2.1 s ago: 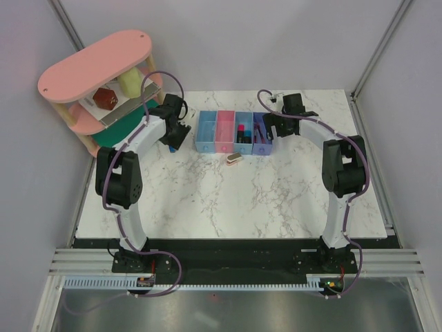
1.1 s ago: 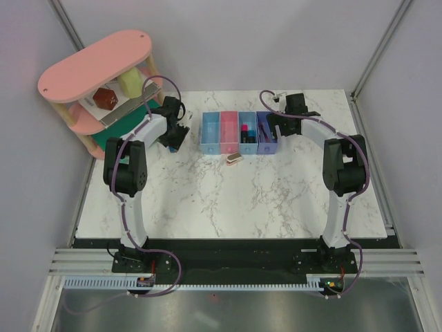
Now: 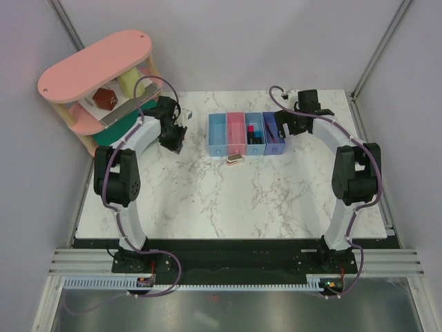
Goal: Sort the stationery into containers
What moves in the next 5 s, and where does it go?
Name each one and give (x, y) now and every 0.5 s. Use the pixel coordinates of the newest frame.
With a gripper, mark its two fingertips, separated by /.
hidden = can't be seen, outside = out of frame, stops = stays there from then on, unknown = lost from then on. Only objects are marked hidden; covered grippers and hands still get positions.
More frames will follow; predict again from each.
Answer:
robot's left gripper: (175, 151)/(179, 152) (221, 126)/(224, 129) (230, 140)/(233, 143) (229, 136)/(236, 145) (232, 124)/(240, 133) (182, 110)/(194, 118) (178, 114)/(184, 126) (171, 119)/(174, 133) (168, 126)/(170, 140) (168, 132)/(169, 145) (168, 134)/(169, 143)
robot's right gripper: (279, 135)/(298, 128) (285, 135)/(304, 129) (296, 138)/(316, 134) (296, 138)/(316, 134) (295, 138)/(315, 134) (294, 139)/(314, 135) (294, 140)/(314, 136) (293, 141)/(313, 138) (294, 139)/(313, 136) stops

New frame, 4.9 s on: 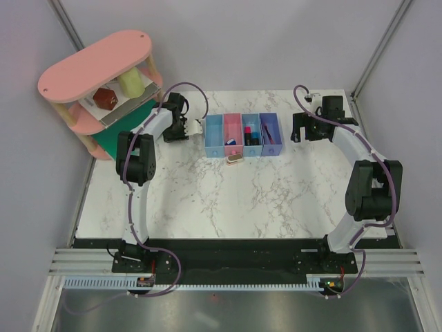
red and black stamp: hidden hidden hidden hidden hidden hidden hidden hidden (236, 120) (235, 121) (236, 134)
robot's left gripper: (168, 134)/(169, 142) (170, 139)/(172, 148) (182, 124)/(185, 134) (209, 130)/(211, 142) (225, 134)/(227, 146) (224, 133)/(226, 145) (225, 132)/(226, 143) (221, 132)/(226, 155) (197, 146)/(206, 169) (184, 150)/(194, 174) (185, 151)/(195, 175)
robot's right gripper: (292, 138)/(311, 135) (284, 134)/(302, 130) (262, 132)/(273, 126) (242, 130)/(246, 126) (236, 131)/(240, 128) (236, 132)/(241, 129) (236, 134)/(239, 132) (237, 133)/(240, 132) (241, 120)/(246, 117) (238, 124)/(243, 119) (232, 131)/(238, 125)

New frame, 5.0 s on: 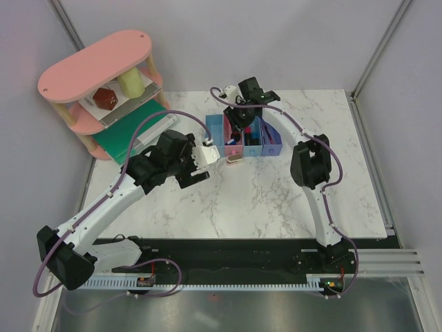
small beige stapler: (235, 159) (235, 159) (235, 159) hidden hidden hidden hidden hidden hidden hidden (230, 136)
robot's left gripper: (185, 151)/(195, 175) (187, 153)/(197, 177) (213, 158)/(219, 180) (222, 172)/(225, 192) (224, 162)/(227, 182) (226, 154)/(230, 174) (231, 151)/(234, 171) (235, 157)/(236, 170) (230, 166)/(231, 172) (225, 149)/(227, 156) (232, 134)/(234, 143)
robot's right gripper: (233, 131)/(239, 125) (229, 132)/(239, 121) (261, 114)/(279, 101) (266, 148)/(277, 135) (262, 162)/(270, 152) (262, 163)/(269, 153) (261, 162)/(269, 153) (262, 166)/(270, 157) (263, 165)/(271, 155) (271, 168)/(277, 154) (261, 155)/(261, 139)

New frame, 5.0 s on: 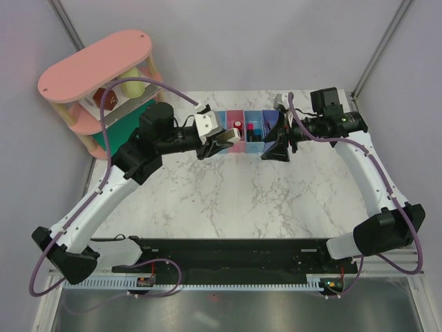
small beige stapler: (230, 136) (242, 140) (248, 136) (246, 125) (246, 117) (248, 116) (249, 115) (248, 113) (247, 111) (247, 107) (259, 116)
robot's left gripper: (231, 134)/(234, 143) (245, 139)/(246, 149) (252, 135)/(253, 144) (249, 124)/(251, 134) (250, 112)/(252, 122) (253, 113)/(255, 122) (254, 115)/(256, 124) (253, 118)/(256, 136) (250, 125)/(253, 142) (244, 128)/(248, 143) (220, 124)/(225, 135)
robot's right gripper: (262, 156)/(263, 140) (260, 129)/(255, 109) (252, 128)/(250, 109) (258, 126)/(256, 105) (258, 130)/(256, 110) (258, 128)/(256, 110) (257, 121)/(256, 113) (256, 117)/(256, 110) (256, 114)/(255, 107) (255, 110)/(256, 104) (263, 119)/(266, 114)

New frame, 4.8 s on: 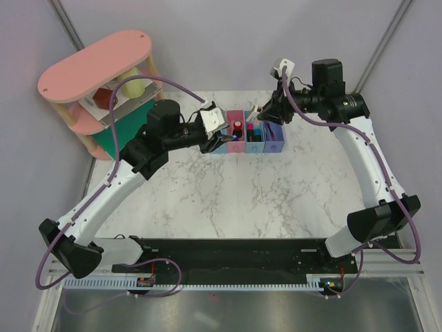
small beige stapler: (254, 113) (270, 123) (238, 117) hidden hidden hidden hidden hidden hidden (218, 133) (218, 133)
robot's left gripper: (229, 126)/(233, 137) (203, 118)/(210, 130) (182, 128)/(190, 139) (174, 138)/(183, 149) (166, 135)/(175, 146) (165, 135)/(175, 146) (165, 135)/(175, 146) (165, 136)/(175, 147) (166, 137)/(175, 147) (168, 136)/(185, 155) (169, 141)/(188, 156)
robot's right gripper: (259, 116)/(261, 110) (268, 123)/(272, 118) (241, 119)/(244, 113) (222, 130)/(223, 125) (213, 134)/(214, 129) (210, 132)/(212, 127) (214, 135)/(216, 130) (216, 135)/(218, 130) (214, 137)/(219, 127) (218, 128)/(230, 109) (286, 123)/(307, 105)

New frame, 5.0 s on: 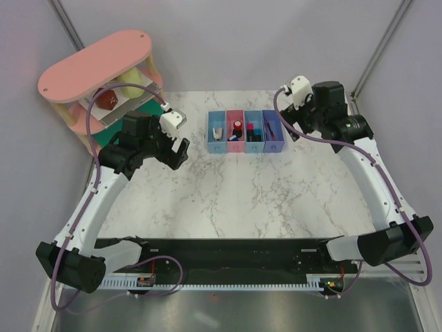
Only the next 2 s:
robot's right gripper: (288, 127)/(309, 111) (294, 150)/(316, 136) (292, 146)/(315, 133) stops

